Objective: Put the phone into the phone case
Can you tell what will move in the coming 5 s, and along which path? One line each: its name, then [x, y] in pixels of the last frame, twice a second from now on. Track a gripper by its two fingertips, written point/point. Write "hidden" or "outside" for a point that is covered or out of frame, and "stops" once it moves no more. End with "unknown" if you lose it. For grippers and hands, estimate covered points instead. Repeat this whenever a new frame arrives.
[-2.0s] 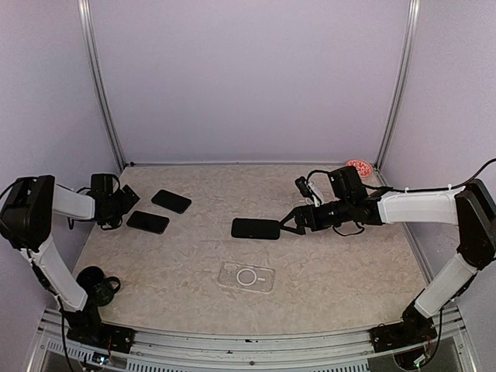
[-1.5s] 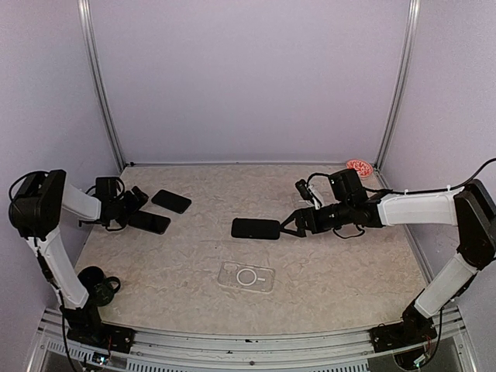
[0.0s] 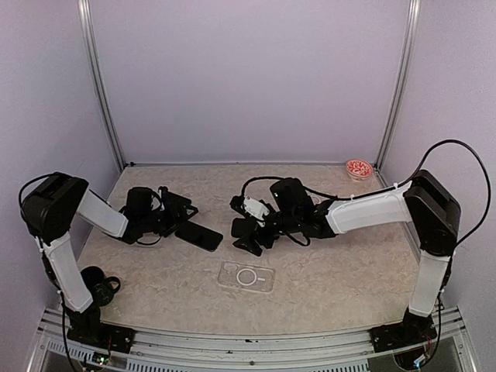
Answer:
black phone: [198, 236] [201, 237] [201, 237] [201, 237] [201, 238] [200, 239] [201, 239] [205, 241] [205, 235] stops
robot's left gripper: [182, 224]/[197, 211] [181, 228]/[197, 215] [165, 217]/[181, 200] [152, 213]/[168, 196] [152, 219]/[168, 202] [152, 218]/[168, 201] [153, 219]/[168, 203] [156, 229]/[173, 213] [166, 235]/[181, 220] [178, 231]/[189, 218] [193, 238]/[200, 226]
robot's right gripper: [235, 245]/[246, 218] [210, 245]/[224, 219] [205, 248]/[219, 224] [200, 251]/[215, 228] [199, 251]/[211, 231] [201, 249]/[212, 233] [202, 249]/[212, 233] [206, 251]/[216, 235] [207, 247]/[217, 230] [212, 246]/[222, 228] [214, 250]/[223, 231]

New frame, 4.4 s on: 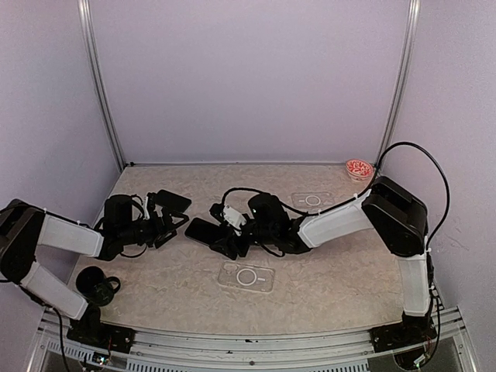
black phone: [208, 232] [208, 236] [209, 236] [212, 233] [215, 230] [218, 225] [224, 221] [232, 222] [236, 218] stops
robot's left gripper: [176, 232]/[188, 218] [191, 237]/[199, 225] [199, 233]/[202, 227] [203, 229]/[203, 228] [202, 225]/[202, 224] [198, 216]/[198, 215] [211, 217]/[211, 217] [217, 216]/[216, 216] [219, 214]/[219, 213] [221, 212]/[220, 212] [222, 216]/[220, 210]
robot's right gripper: [212, 246]/[222, 228] [214, 250]/[223, 231] [214, 252]/[222, 232] [216, 251]/[224, 229] [221, 238]/[236, 211] [248, 225]/[255, 219] [246, 221]/[246, 221] [240, 224]/[240, 225] stops

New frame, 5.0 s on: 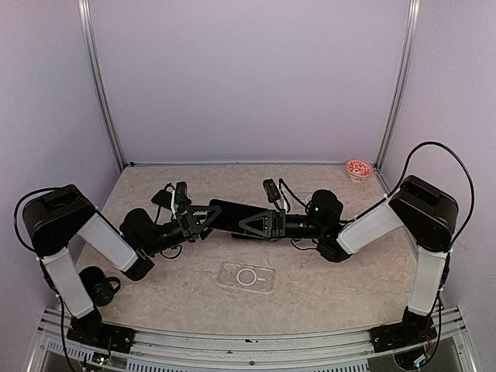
black phone: [238, 218] [252, 232] [254, 255] [256, 267] [255, 268] [253, 269] [251, 270] [250, 270] [250, 271] [252, 271] [257, 272]
robot's left gripper: [222, 217]/[221, 210] [210, 226]/[219, 216] [198, 258]/[213, 246] [199, 261]/[215, 249] [206, 269]/[221, 257] [214, 266]/[229, 254] [216, 268]/[230, 256] [217, 270]/[231, 258] [218, 270]/[232, 258] [218, 267]/[231, 254] [217, 266]/[231, 253]
robot's right gripper: [240, 225]/[240, 225] [254, 239]/[254, 239] [257, 259]/[257, 259] [257, 271]/[258, 272] [256, 273]/[257, 273] [254, 276]/[255, 277] [251, 275]/[252, 275] [251, 275]/[252, 276] [252, 275]/[252, 275] [253, 275]/[254, 275] [259, 274]/[260, 275]

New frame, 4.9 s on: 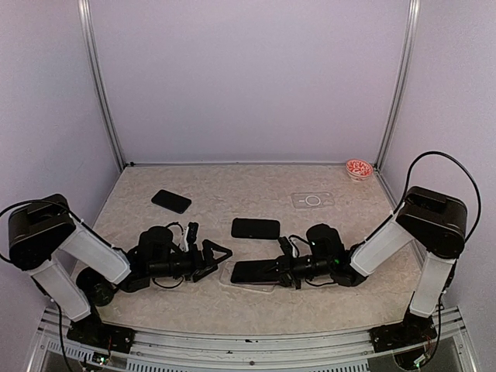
black phone: [257, 272] [257, 273] [253, 273] [249, 271] [246, 269] [248, 269] [251, 264] [252, 256] [250, 257] [247, 258] [246, 260]
clear phone case: [248, 277] [247, 277] [248, 278] [249, 275] [247, 272] [249, 274] [250, 269] [247, 265] stops
robot's left gripper: [217, 266]/[231, 253] [217, 266]/[231, 254] [220, 271]/[235, 259] [222, 272]/[237, 260] [221, 269]/[236, 258] [219, 266]/[235, 255] [215, 262]/[231, 251] [222, 264]/[234, 253] [233, 262]/[243, 253] [235, 265]/[243, 257] [235, 268]/[240, 263]
robot's right gripper: [259, 274]/[259, 275] [259, 275]/[259, 276] [256, 277]/[256, 278] [251, 275]/[251, 276] [248, 272]/[248, 273] [251, 272]/[252, 273] [256, 266]/[256, 267] [255, 259]/[255, 260] [253, 260]/[253, 260] [249, 262]/[249, 263] [248, 265]/[248, 266]

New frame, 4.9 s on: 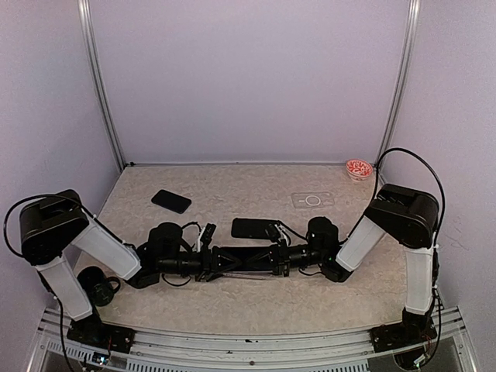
black phone: [246, 260] [245, 260] [243, 253] [241, 247] [239, 245] [239, 247] [241, 250] [244, 256] [245, 259] [244, 262] [243, 265]
clear phone case: [245, 264] [244, 264] [242, 256] [240, 248] [239, 245] [239, 247] [241, 250] [244, 256] [245, 259] [244, 262] [243, 265]
robot's left gripper: [235, 268]/[241, 262] [236, 266]/[238, 264] [237, 264]/[238, 262] [232, 257]/[234, 256] [226, 241]/[227, 241] [225, 252]/[226, 253] [229, 254]/[229, 255] [231, 258]/[232, 260] [232, 261]/[232, 263] [232, 263]/[232, 264] [233, 253]/[234, 259]
robot's right gripper: [248, 265]/[248, 265] [248, 265]/[249, 268] [249, 263]/[252, 268] [260, 256]/[267, 261] [272, 243]/[278, 243] [274, 243]/[275, 238] [281, 250]/[275, 245] [280, 256]/[273, 253] [275, 262]/[272, 261] [272, 263]/[271, 263] [270, 266]/[269, 266]

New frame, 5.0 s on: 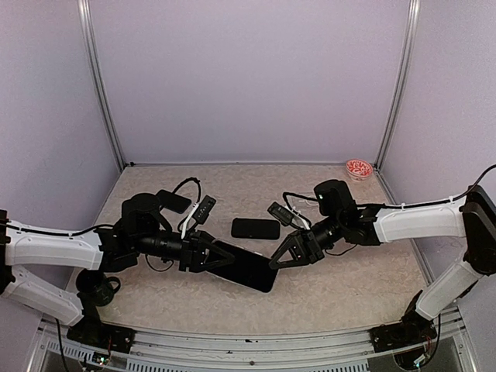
black phone: [243, 265] [242, 264] [241, 263] [231, 250] [225, 243] [224, 241] [222, 239] [221, 239] [221, 240] [225, 245] [228, 247]
clear phone case: [243, 265] [242, 264] [241, 263] [231, 250] [225, 243] [224, 241] [222, 239] [221, 239] [221, 240] [225, 245] [228, 247]
robot's left gripper: [233, 253]/[233, 259] [233, 254]/[233, 256] [233, 254]/[234, 256] [221, 243]/[221, 245] [214, 233]/[215, 234] [213, 232]/[213, 234] [212, 231]/[213, 232] [211, 231]/[212, 232] [212, 233]/[212, 234] [213, 236]/[214, 237] [220, 237]/[221, 237]
robot's right gripper: [270, 266]/[269, 266] [268, 262]/[268, 262] [269, 257]/[266, 254] [272, 256]/[269, 252] [265, 255]/[262, 254] [255, 256]/[253, 256] [251, 249]/[249, 250] [246, 252]/[246, 252] [244, 250]/[246, 247] [264, 253]/[272, 222] [259, 269]/[262, 228]

